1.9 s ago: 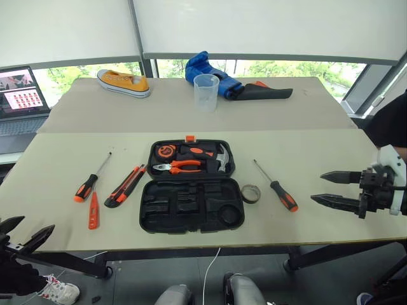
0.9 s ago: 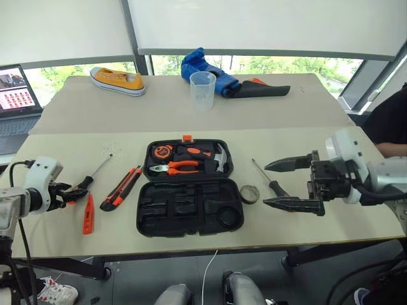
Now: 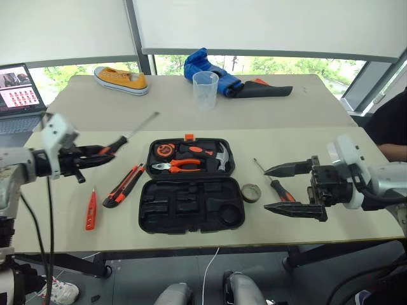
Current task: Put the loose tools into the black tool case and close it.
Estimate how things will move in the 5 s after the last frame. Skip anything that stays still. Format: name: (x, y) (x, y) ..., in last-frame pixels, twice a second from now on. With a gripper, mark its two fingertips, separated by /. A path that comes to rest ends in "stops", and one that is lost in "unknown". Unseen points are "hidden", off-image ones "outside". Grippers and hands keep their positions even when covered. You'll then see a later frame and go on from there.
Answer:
black and orange screwdriver: (121, 141) (168, 175) (177, 182) (177, 184) (178, 184) (178, 184) (176, 185) (173, 186) stops
black and orange screwdriver: (280, 189) (277, 189) (278, 189) (279, 189) (279, 189) (279, 189) (271, 183) (257, 171) (243, 159) (213, 174) (204, 185)
orange voltage tester pen: (92, 210) (90, 210) (92, 209) (93, 208) (93, 208) (93, 208) (91, 209) (88, 212) (84, 215) stops
orange and black utility knife: (123, 187) (122, 187) (124, 186) (125, 186) (125, 186) (125, 186) (122, 186) (119, 188) (116, 190) stops
roll of black tape: (251, 193) (248, 192) (249, 191) (249, 191) (249, 191) (249, 191) (246, 191) (244, 191) stops
black tool case: (191, 187) (189, 186) (189, 184) (189, 183) (189, 183) (189, 183) (187, 183) (184, 184) stops
left gripper: (108, 148)/(115, 156) (155, 175)/(158, 183) (163, 179)/(166, 191) (172, 178)/(173, 185) (178, 180)/(178, 183) (188, 148)/(190, 165) (194, 148)/(195, 176) (179, 161)/(180, 190) (164, 174)/(166, 203) (156, 177)/(157, 207) (154, 174)/(155, 204)
right gripper: (263, 173)/(263, 207) (258, 177)/(256, 209) (256, 177)/(254, 209) (256, 178)/(253, 210) (256, 179)/(252, 211) (298, 189)/(283, 209) (311, 190)/(290, 201) (283, 176)/(269, 185) (255, 161)/(248, 169) (222, 169)/(221, 183) (211, 175)/(213, 194)

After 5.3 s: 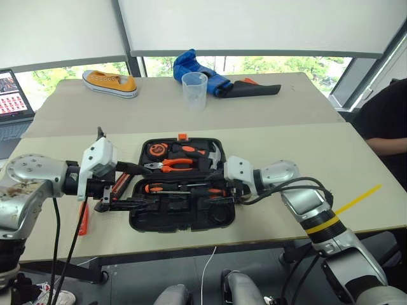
orange voltage tester pen: (83, 215) (82, 216) (81, 217) (80, 218) (84, 215) (84, 215) (105, 199) (142, 169) (160, 195) (162, 198) (162, 198)
left gripper: (153, 172)/(155, 202) (152, 172)/(156, 202) (151, 173)/(156, 203) (118, 187)/(131, 211) (62, 212)/(87, 221) (69, 219)/(84, 220) (104, 200)/(109, 202) (132, 171)/(134, 178) (151, 190)/(149, 199) (158, 191)/(152, 205) (158, 182)/(154, 199)
right gripper: (205, 179)/(209, 201) (196, 182)/(198, 200) (186, 191)/(187, 195) (199, 172)/(199, 188) (207, 161)/(209, 191) (206, 165)/(208, 199) (213, 173)/(215, 208) (225, 185)/(226, 220) (231, 189)/(228, 224) (230, 191)/(226, 225) (229, 191)/(225, 227)

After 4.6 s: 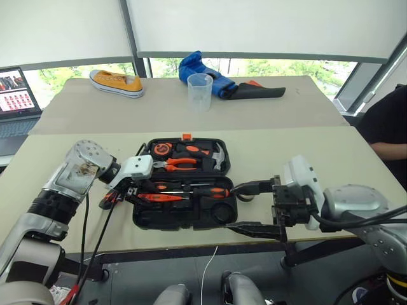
left gripper: (159, 191)/(153, 206) (158, 180)/(155, 197) (159, 188)/(156, 197) (161, 194)/(159, 197) (162, 187)/(160, 191) (165, 189)/(164, 192) (167, 191)/(165, 194) (168, 191)/(167, 194) (168, 193)/(167, 196) stops

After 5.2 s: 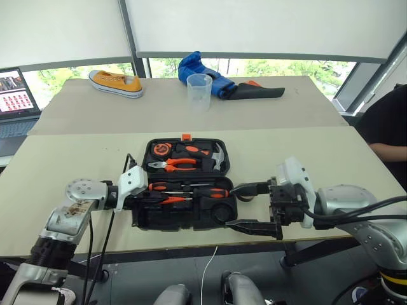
orange and black utility knife: (120, 188) (120, 188) (120, 188) (121, 183) (124, 171) (128, 158) (164, 200) (172, 219) (172, 217) stops
left gripper: (168, 196)/(167, 199) (123, 205)/(131, 213) (77, 215)/(96, 226) (75, 203)/(95, 218) (93, 183)/(108, 197) (112, 162)/(121, 176) (144, 191)/(144, 211) (163, 209)/(159, 229) (168, 198)/(165, 221) (165, 214)/(163, 217) (168, 215)/(166, 219)
right gripper: (230, 192)/(225, 224) (220, 189)/(219, 222) (210, 186)/(213, 220) (210, 184)/(212, 217) (217, 184)/(217, 216) (225, 184)/(221, 215) (230, 188)/(225, 220) (231, 187)/(225, 219) (233, 186)/(226, 218) stops

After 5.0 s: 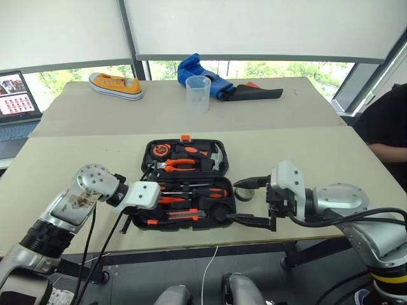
black and orange screwdriver: (174, 186) (172, 186) (172, 186) (172, 186) (170, 186) (171, 186) (172, 186) (172, 186) (175, 186) (196, 190) (203, 192)
black and orange screwdriver: (198, 193) (198, 193) (198, 193) (198, 193) (196, 193) (197, 193) (198, 193) (198, 193) (202, 192) (224, 198) (231, 198)
orange voltage tester pen: (163, 200) (161, 201) (162, 200) (162, 200) (160, 201) (160, 200) (162, 200) (160, 201) (165, 200) (187, 204) (195, 207)
orange and black utility knife: (175, 217) (173, 217) (173, 217) (173, 217) (172, 217) (172, 217) (173, 217) (173, 217) (176, 216) (198, 222) (208, 224)
roll of black tape: (243, 191) (243, 191) (243, 191) (244, 191) (247, 187) (228, 198) (221, 213) (219, 213) (224, 212) (247, 220) (257, 219)
black tool case: (184, 185) (182, 186) (182, 186) (182, 186) (181, 186) (182, 186) (182, 186) (182, 186) (186, 185) (209, 189) (217, 191)
left gripper: (168, 215)/(166, 219) (180, 158)/(182, 186) (191, 173)/(189, 203) (192, 173)/(191, 205) (191, 180)/(188, 212) (187, 186)/(185, 219) (184, 187)/(181, 219) (128, 177)/(132, 184) (138, 191)/(137, 195) (159, 194)/(158, 198) (172, 189)/(171, 193)
right gripper: (233, 185)/(226, 216) (259, 191)/(251, 220) (255, 186)/(247, 212) (244, 190)/(240, 201) (244, 192)/(240, 197) (226, 197)/(225, 215) (217, 205)/(219, 236) (247, 180)/(244, 186) (242, 183)/(242, 186) (258, 196)/(258, 200) (260, 185)/(260, 188)

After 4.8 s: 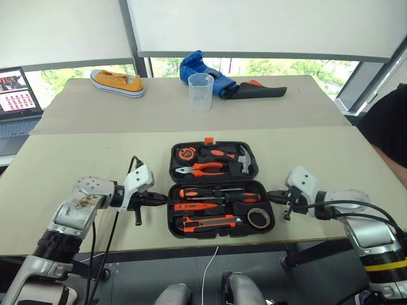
black and orange screwdriver: (205, 191) (200, 192) (198, 192) (202, 179) (207, 170) hidden hidden hidden hidden hidden hidden
black and orange screwdriver: (232, 198) (229, 199) (226, 198) (230, 183) (233, 173) hidden hidden hidden hidden hidden hidden
orange voltage tester pen: (196, 207) (192, 208) (189, 208) (195, 194) (201, 182) hidden hidden hidden hidden hidden hidden
orange and black utility knife: (209, 224) (205, 225) (203, 225) (208, 209) (214, 196) (207, 199) hidden hidden hidden hidden hidden
roll of black tape: (258, 219) (255, 219) (252, 219) (255, 201) (258, 189) (254, 196) hidden hidden hidden hidden hidden
black tool case: (218, 191) (215, 191) (212, 191) (215, 171) (220, 157) (221, 182) (226, 187) (232, 187) stops
left gripper: (169, 198)/(167, 202) (176, 176)/(176, 179) (176, 161)/(176, 164) (171, 146)/(171, 149) (172, 135)/(172, 139) (160, 170)/(167, 179) (179, 162)/(180, 167) (189, 173)/(188, 176) (206, 184)/(205, 187) (218, 189)/(216, 193) (219, 186)/(218, 189)
right gripper: (266, 194)/(267, 198) (250, 171)/(250, 175) (243, 157)/(244, 160) (250, 140)/(251, 144) (261, 131)/(261, 135) (277, 172)/(272, 183) (263, 207)/(261, 212) (265, 200)/(265, 203) (268, 191)/(268, 194) (258, 200)/(258, 203) (261, 203)/(261, 207)

